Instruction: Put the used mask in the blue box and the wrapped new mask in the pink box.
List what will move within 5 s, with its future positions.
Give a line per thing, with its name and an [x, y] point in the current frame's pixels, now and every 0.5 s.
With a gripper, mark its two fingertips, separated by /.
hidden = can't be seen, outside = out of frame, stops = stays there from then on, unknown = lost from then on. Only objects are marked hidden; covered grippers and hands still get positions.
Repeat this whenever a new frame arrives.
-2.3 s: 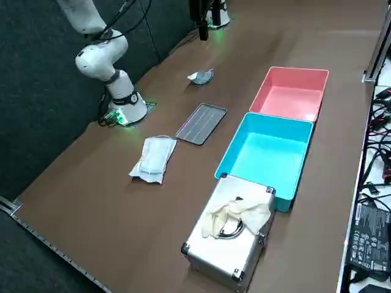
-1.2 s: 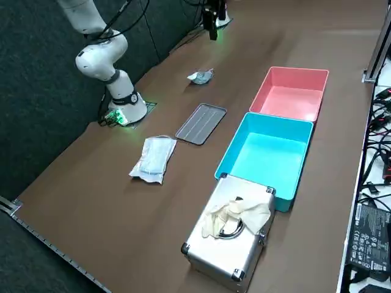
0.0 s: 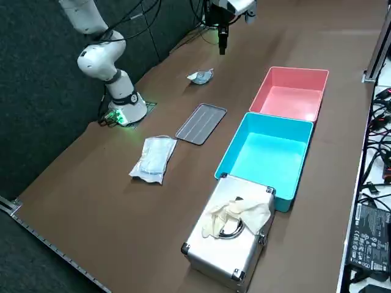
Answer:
crumpled used mask: [201, 77] [201, 77] [201, 77] [201, 77] [201, 77] [201, 77] [201, 77] [201, 77] [201, 77] [211, 70] [222, 60]
black robot gripper: [222, 54]/[224, 48] [221, 57]/[224, 51] [222, 62]/[226, 56] [222, 65]/[226, 59] [221, 68]/[226, 62] [213, 74]/[219, 67] [209, 76]/[214, 71] [206, 78]/[210, 74] [203, 80]/[205, 78] [210, 73]/[213, 70] [220, 63]/[222, 60]

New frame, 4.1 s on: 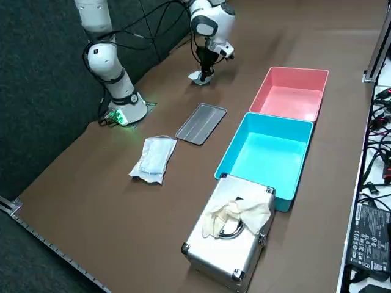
crumpled used mask: [201, 78] [212, 68] [224, 59] [234, 56] [242, 66] [249, 83] [255, 105] [257, 126] [259, 146] [261, 164] [261, 164]
black robot gripper: [202, 81]/[205, 78] [212, 71]/[214, 68] [221, 62]/[224, 58] [230, 59]/[232, 55] [235, 70]/[237, 66] [240, 87]/[240, 83] [243, 110]/[243, 105] [244, 123]/[241, 118] [245, 137]/[240, 131] [241, 147]/[235, 140] [216, 141]/[212, 133]

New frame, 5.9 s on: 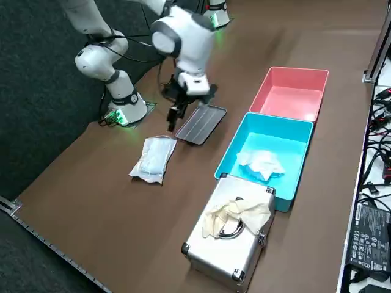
plastic-wrapped new mask: [154, 159] [154, 159] [154, 159] [154, 159] [154, 159] [154, 159] [154, 159] [154, 161] [154, 162] [155, 157] [170, 135]
black robot gripper: [170, 131]/[170, 121] [152, 145]/[148, 138] [155, 143]/[152, 135] [162, 136]/[161, 129] [163, 137]/[163, 130] [160, 142]/[161, 135] [157, 146]/[159, 140] [158, 145]/[160, 140] [159, 145]/[160, 141] [157, 137]/[158, 134] [166, 113]/[167, 109]

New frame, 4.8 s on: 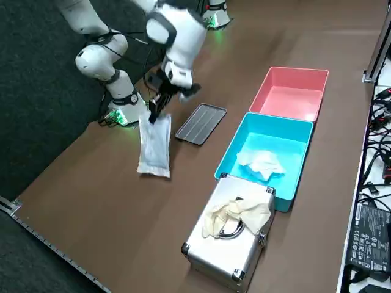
plastic-wrapped new mask: [155, 145] [200, 114] [246, 83] [267, 77] [276, 83] [279, 89] [281, 96] [282, 103] stops
black robot gripper: [152, 123]/[153, 120] [194, 92]/[195, 89] [237, 62]/[238, 58] [259, 56]/[259, 53] [270, 63]/[271, 59] [274, 58]/[279, 51] [277, 50]/[286, 40] [281, 42]/[293, 28] [265, 42]/[277, 27] [245, 43]/[256, 29] [216, 44]/[231, 29]

